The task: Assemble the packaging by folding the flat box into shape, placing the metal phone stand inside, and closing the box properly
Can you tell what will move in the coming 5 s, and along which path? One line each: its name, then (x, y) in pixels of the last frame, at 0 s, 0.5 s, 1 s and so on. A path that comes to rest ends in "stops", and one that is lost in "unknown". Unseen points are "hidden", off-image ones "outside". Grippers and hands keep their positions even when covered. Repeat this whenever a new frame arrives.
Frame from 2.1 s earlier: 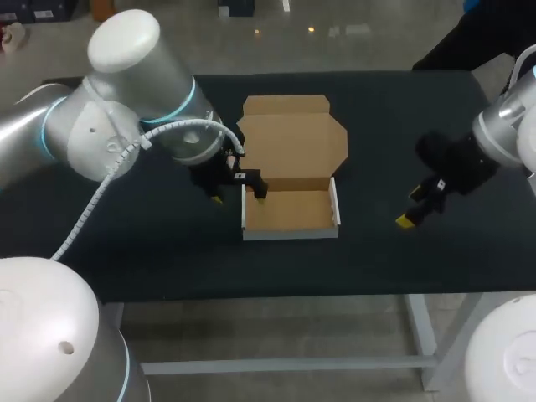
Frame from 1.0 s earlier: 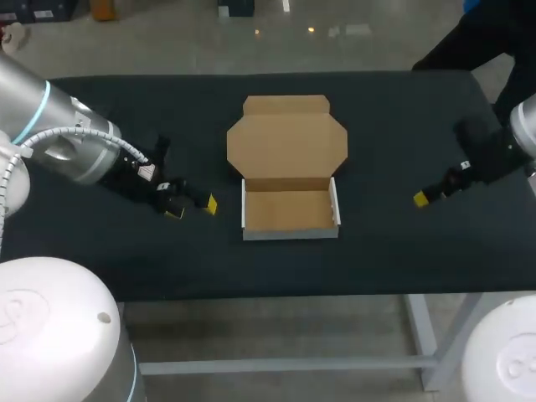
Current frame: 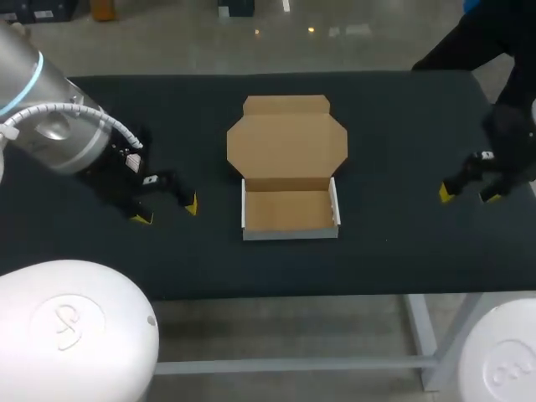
robot's left gripper: (167, 210) (167, 219) (166, 219) (164, 219) (162, 218) (160, 216) (151, 212) (139, 205) (124, 197) stops
robot's right gripper: (469, 196) (480, 199) (485, 197) stops

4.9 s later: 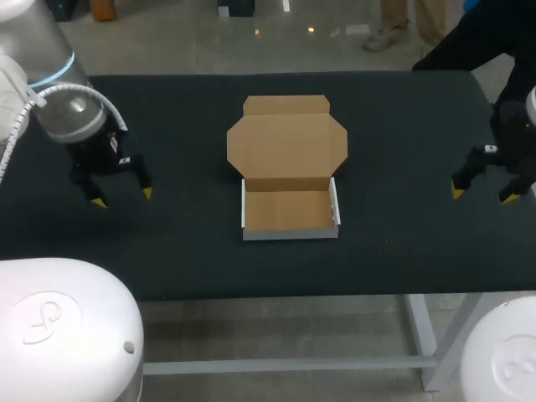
robot's left gripper: (124, 196) (124, 192) (107, 181) (101, 166) (98, 152) (92, 147) (88, 145) (85, 144) (84, 142) (85, 137) (86, 133)

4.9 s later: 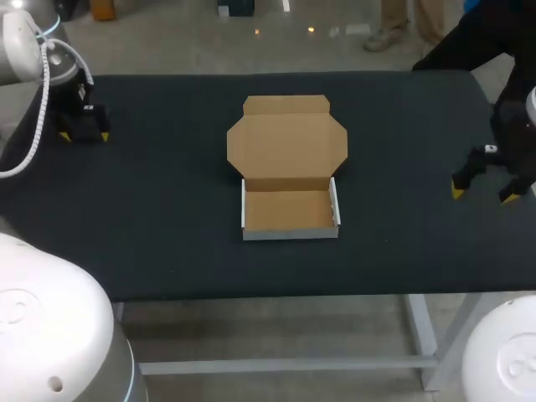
robot's left gripper: (86, 134) (85, 131) (86, 129) (86, 129) (86, 129) (86, 128) (87, 128) (89, 126) (91, 124) stops

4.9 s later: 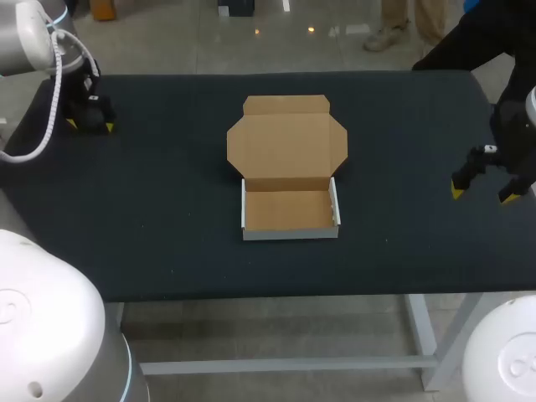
black metal phone stand: (90, 121) (90, 121) (91, 120) (91, 119) (92, 118) (93, 117) (91, 118) (89, 119) (91, 123) (95, 128) (97, 134)
robot's left gripper: (92, 122) (92, 120) (93, 119) (94, 117) (93, 115) (95, 115) (93, 114) (90, 112) (95, 115) (99, 123) (97, 129)
robot's right gripper: (483, 194) (483, 194) (483, 194) (483, 194) (483, 194) (483, 194) (483, 194) (483, 194) (468, 185) (472, 192) (477, 195)

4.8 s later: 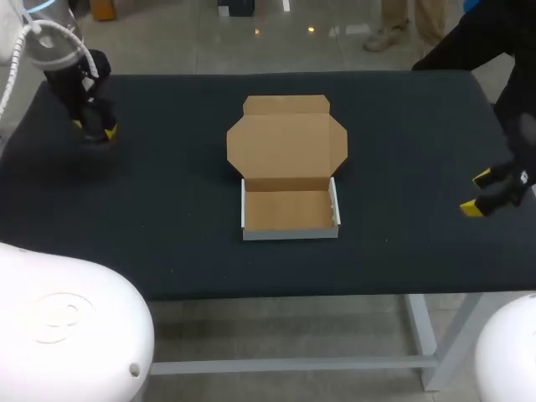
black metal phone stand: (95, 131) (99, 138) (102, 144) (110, 140) (133, 139) (166, 157) (199, 173) (233, 181) (265, 188) (283, 193) (288, 189)
robot's left gripper: (97, 127) (101, 131) (104, 137) (111, 130) (137, 130) (166, 147) (206, 166) (238, 173) (268, 180) (287, 184) (290, 180)
robot's right gripper: (477, 193) (466, 201) (439, 212) (431, 209) stops

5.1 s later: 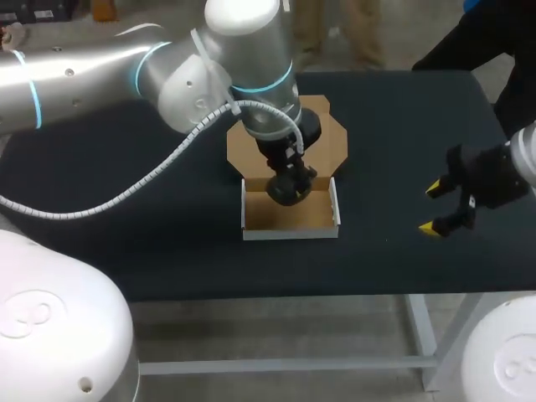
cardboard box: (288, 169) (288, 169) (288, 169) (288, 169) (288, 169) (288, 169) (288, 169) (288, 169) (288, 169) (291, 173) (290, 185)
black metal phone stand: (288, 188) (288, 197) (287, 206) (287, 211) (288, 211) (289, 210) (288, 210) (287, 210) (289, 211) (289, 217) (288, 229)
robot's left gripper: (290, 181) (289, 188) (289, 200) (291, 202) (289, 200) (290, 200) (287, 198) (283, 203) (288, 217) (289, 233) (289, 245)

